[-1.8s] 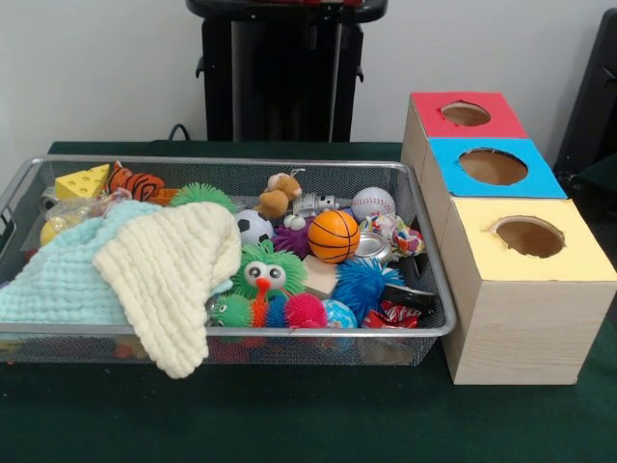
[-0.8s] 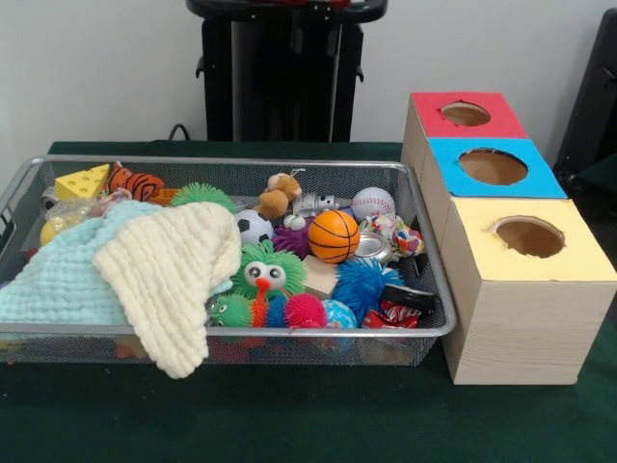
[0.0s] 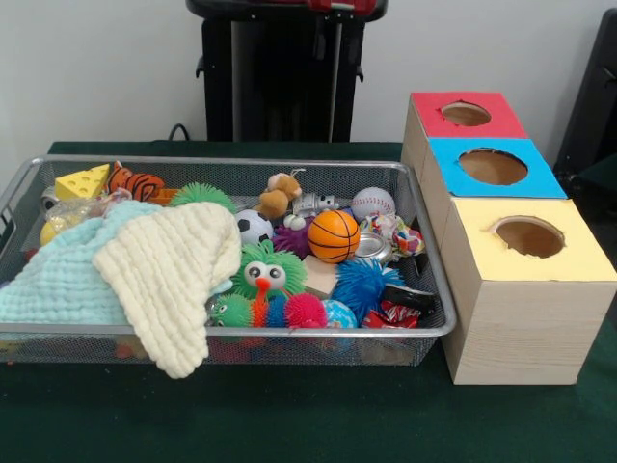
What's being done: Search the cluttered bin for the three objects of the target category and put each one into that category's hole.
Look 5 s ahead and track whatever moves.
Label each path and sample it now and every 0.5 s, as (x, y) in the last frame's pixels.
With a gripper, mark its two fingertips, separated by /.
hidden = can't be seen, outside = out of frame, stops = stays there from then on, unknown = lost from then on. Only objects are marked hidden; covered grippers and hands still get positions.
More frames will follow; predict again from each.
gripper: (352, 63)/(326, 60) (391, 70)/(366, 66) (420, 65)/(396, 61) (408, 59)/(385, 53) (409, 84)/(386, 77) (412, 106)/(388, 101) (410, 97)/(386, 92) (386, 91)/(361, 87) (383, 81)/(357, 77) (390, 87)/(364, 83) (384, 78)/(359, 75)

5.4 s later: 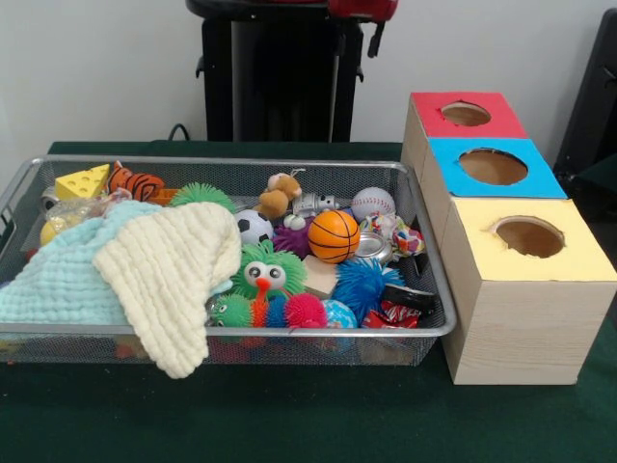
gripper: (369, 58)/(344, 57) (368, 53)/(343, 54) (368, 64)/(343, 65) (354, 67)/(329, 66) (345, 70)/(320, 68) (349, 70)/(325, 70) (351, 86)/(326, 86) (355, 101)/(330, 101) stops

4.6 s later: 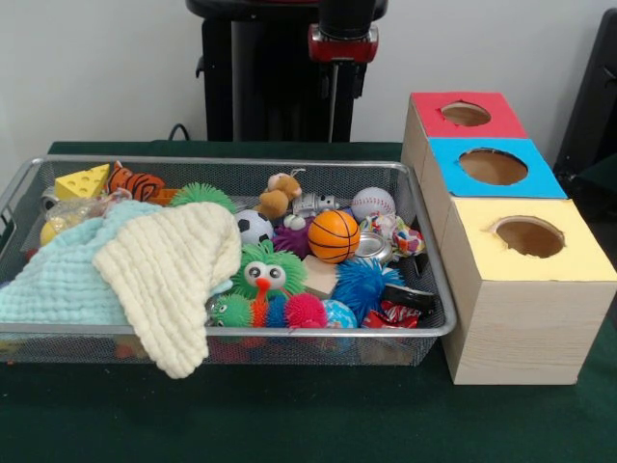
gripper: (353, 99)/(328, 99) (352, 100)/(327, 100) (354, 78)/(330, 79) (399, 70)/(376, 75) (452, 47)/(431, 55) outside outside outside outside outside/(516, 0) outside

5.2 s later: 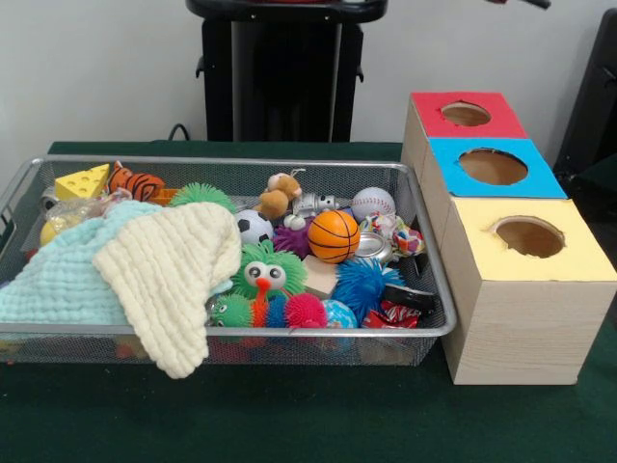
gripper: outside/(553, 10) (539, 60)/(522, 77) (532, 74)/(514, 90) (529, 77)/(513, 94) (528, 77)/(512, 93) (530, 77)/(514, 94) (531, 79)/(515, 97) (518, 98)/(500, 114) (506, 114)/(486, 127) (487, 109)/(466, 119) (486, 105)/(464, 115)

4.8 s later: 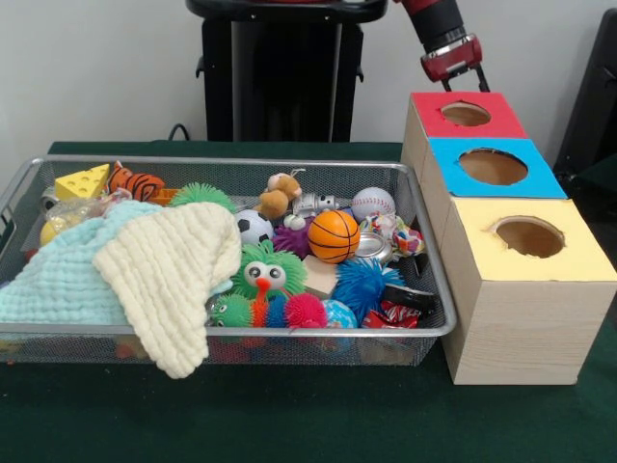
gripper: (486, 106)/(464, 115) (487, 103)/(466, 112) (478, 100)/(456, 107) (474, 96)/(452, 103) (469, 86)/(447, 94) (482, 68)/(460, 79) (490, 53)/(469, 67) (491, 51)/(470, 67) (478, 64)/(456, 79) (447, 81)/(424, 93) (400, 95)/(376, 102)

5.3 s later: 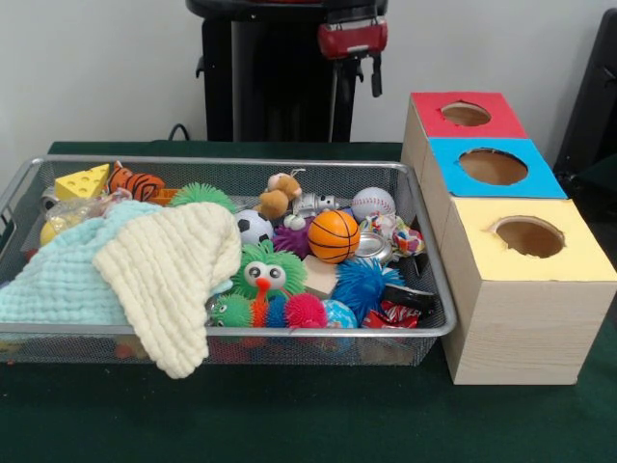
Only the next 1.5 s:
gripper: (375, 98)/(351, 102) (323, 93)/(300, 94) (287, 89)/(264, 87) (294, 105)/(270, 101)

